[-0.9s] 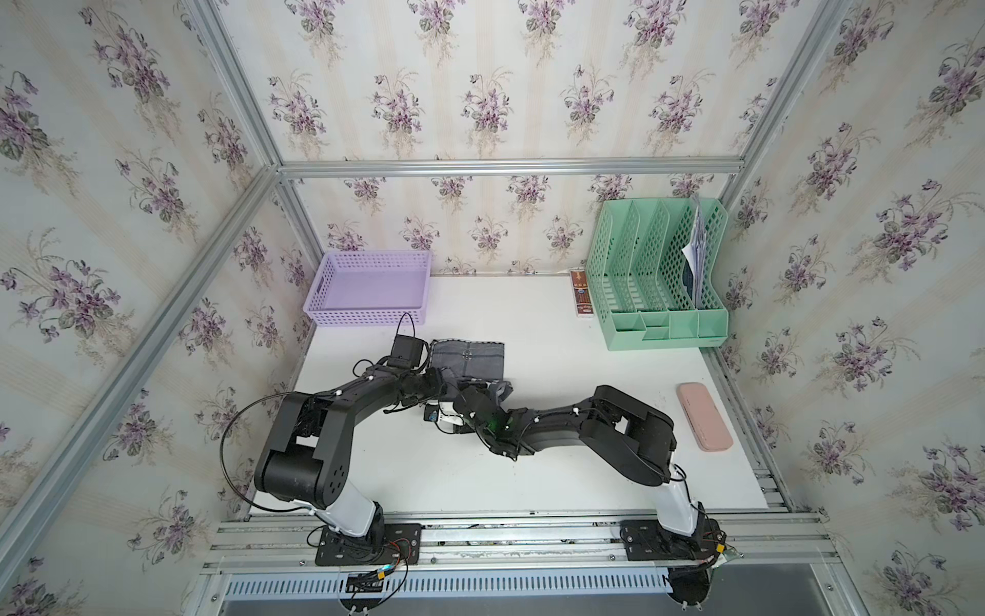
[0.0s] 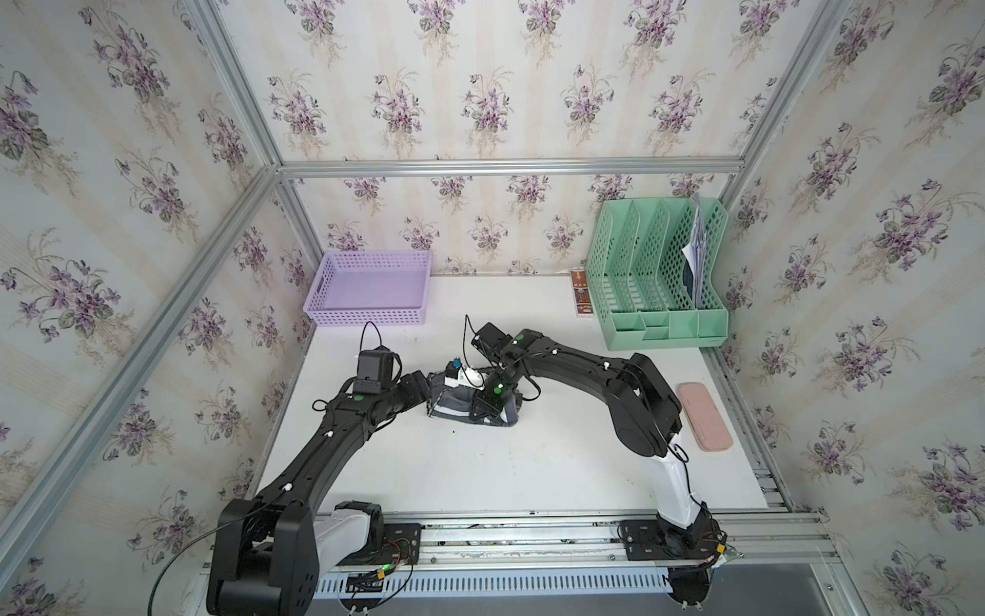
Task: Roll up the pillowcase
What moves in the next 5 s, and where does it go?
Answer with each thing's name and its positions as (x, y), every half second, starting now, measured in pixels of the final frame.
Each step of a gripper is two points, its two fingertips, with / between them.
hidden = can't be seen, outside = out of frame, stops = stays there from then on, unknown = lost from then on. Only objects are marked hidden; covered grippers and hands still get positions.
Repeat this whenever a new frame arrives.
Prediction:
grey striped pillowcase: (473, 399) (469, 403) (466, 403) (468, 404) (470, 405) (473, 405) (479, 405) (481, 396) (487, 391) (488, 391) (463, 354)
robot's left gripper: (404, 398)/(430, 384) (411, 401)/(437, 388) (423, 400)/(436, 393) (422, 401)/(436, 394) (414, 397)/(437, 385) (401, 399)/(427, 383) (406, 404)/(433, 387) (429, 408)/(453, 392) (461, 382)/(475, 374) (468, 379)/(469, 378) (460, 341)/(462, 340)
robot's right gripper: (471, 420)/(472, 418) (467, 409)/(468, 409) (461, 402)/(474, 394) (464, 435)/(472, 395) (466, 410)/(466, 408) (472, 410)/(473, 409) (477, 401)/(479, 401) (480, 395)/(482, 396) (481, 390)/(482, 391) (479, 385)/(484, 391) (520, 336)/(539, 346)

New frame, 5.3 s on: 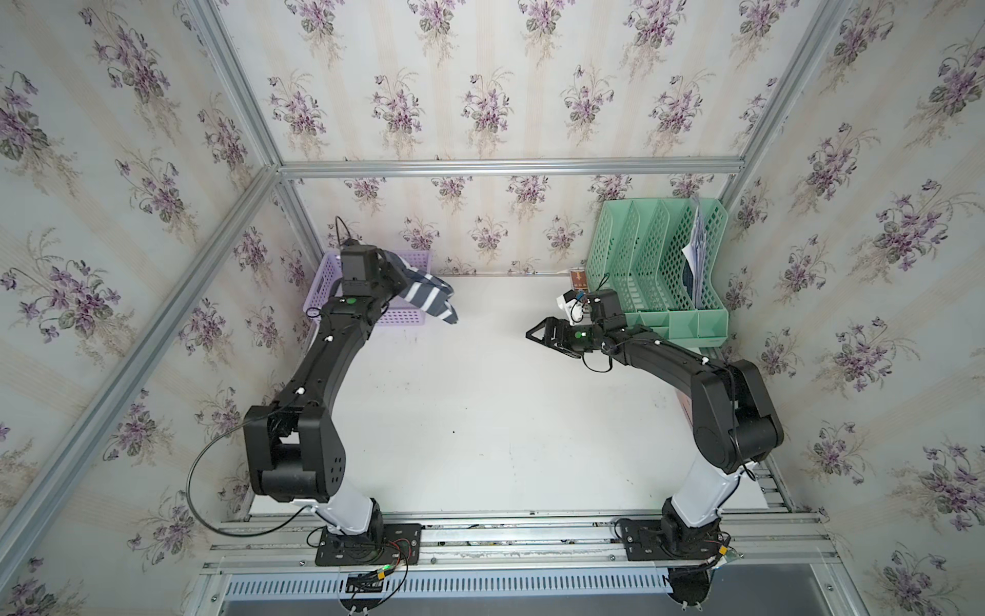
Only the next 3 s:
grey striped pillowcase: (423, 291) (385, 269) (378, 287) (374, 292) stops
robot's left gripper: (395, 275)/(397, 273) (351, 259)/(352, 257) (348, 291)/(362, 263) (327, 293)/(356, 265) (347, 393)/(387, 382) (367, 376)/(405, 375) (367, 356)/(405, 355)
robot's right gripper: (527, 335)/(548, 343) (532, 336)/(554, 341) (534, 324)/(556, 327) (559, 322)/(590, 321) (627, 353)/(666, 360) (621, 363)/(660, 364) (627, 348)/(666, 351)

